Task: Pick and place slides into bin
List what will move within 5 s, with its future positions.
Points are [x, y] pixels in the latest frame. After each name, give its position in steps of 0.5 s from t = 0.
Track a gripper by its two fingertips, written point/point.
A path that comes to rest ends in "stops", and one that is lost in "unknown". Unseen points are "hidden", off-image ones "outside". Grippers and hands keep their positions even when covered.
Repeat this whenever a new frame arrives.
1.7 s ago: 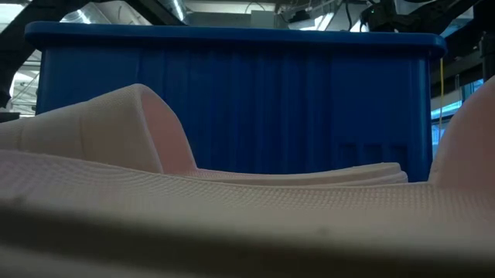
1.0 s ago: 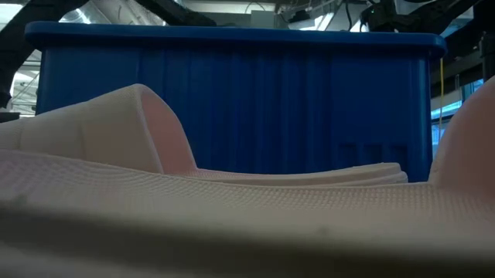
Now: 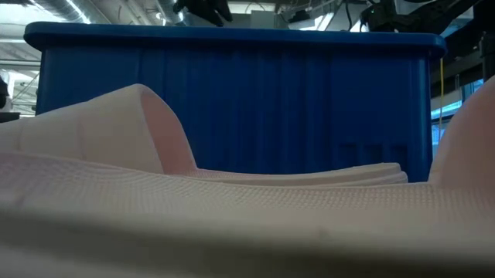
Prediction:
left gripper: [221, 25]/[230, 20] [211, 21]/[217, 10] [200, 17]/[203, 2] [189, 18]/[188, 2] outside [138, 18]/[133, 2] [138, 20]/[132, 5] [134, 21]/[131, 10] [131, 20]/[130, 15] stops
right gripper: [364, 69]/[379, 69] [364, 69]/[379, 69] [358, 66]/[373, 67] [333, 51]/[345, 54] [303, 31]/[314, 36] outside outside outside outside outside outside

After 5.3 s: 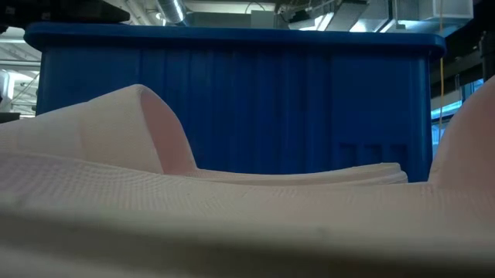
pink slide sandal: [178, 154] [178, 154] [177, 154] [176, 153] hidden hidden hidden [275, 8] hidden hidden hidden
right gripper: outside [133, 63]/[176, 107] [130, 89]/[148, 132] [139, 90]/[136, 120] outside outside outside outside [285, 58]/[289, 66] [292, 75]/[296, 83] [299, 79]/[304, 85]

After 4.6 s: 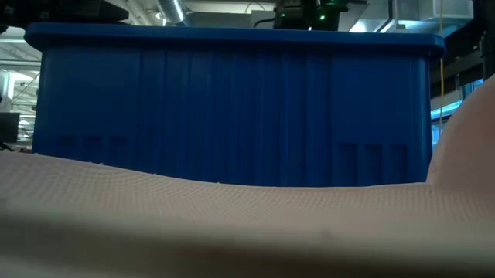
right gripper: [294, 77]/[298, 85] [300, 79]/[306, 86] [307, 80]/[314, 86] [311, 81]/[324, 86] [314, 81]/[334, 86] [317, 80]/[339, 85] [317, 74]/[339, 78] [323, 58]/[341, 62] [318, 39]/[331, 41] [324, 24]/[332, 25] [341, 11]/[347, 14]

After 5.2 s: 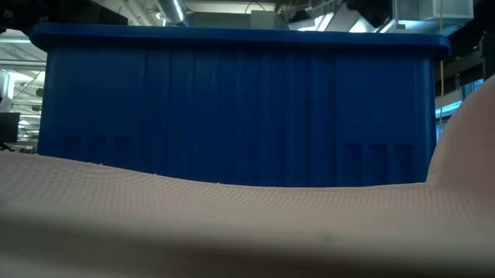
pink slide sandal: [263, 216] [263, 216] [263, 216] [263, 216] [263, 216] [263, 216] [263, 216] [263, 216] [266, 216] [282, 217] [306, 218]
left gripper: [128, 24]/[127, 19] [134, 11]/[132, 7] outside outside outside outside outside [386, 38]/[419, 20] [416, 69]/[439, 45] [486, 108]/[493, 67] [490, 108]/[493, 73]

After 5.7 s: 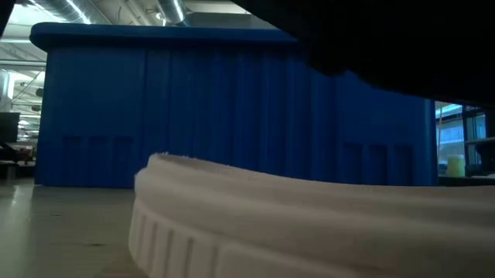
pink slide sandal: [340, 220] [340, 187] [340, 154] hidden hidden hidden [280, 26] hidden hidden hidden hidden
left gripper: [493, 108]/[493, 81] [486, 89]/[492, 63] [479, 69]/[490, 46] outside outside outside [259, 25]/[282, 14] [261, 58]/[278, 51] [259, 86]/[277, 81] [258, 91]/[276, 85] [255, 90]/[275, 85]
right gripper: outside outside outside outside [376, 20]/[379, 32] [371, 18]/[370, 31] [356, 22]/[365, 29] [354, 35]/[364, 39] [362, 37]/[371, 41] stops

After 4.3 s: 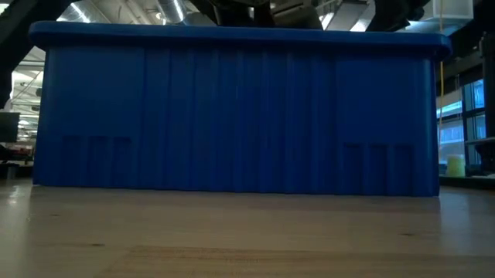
left gripper: [259, 91]/[277, 85] [257, 90]/[275, 85] [252, 90]/[275, 86] [251, 90]/[277, 86] [252, 89]/[283, 86] [254, 88]/[286, 85] [254, 89]/[286, 86] [253, 86]/[286, 83] [251, 73]/[283, 72] [250, 53]/[280, 53] [244, 37]/[278, 39]

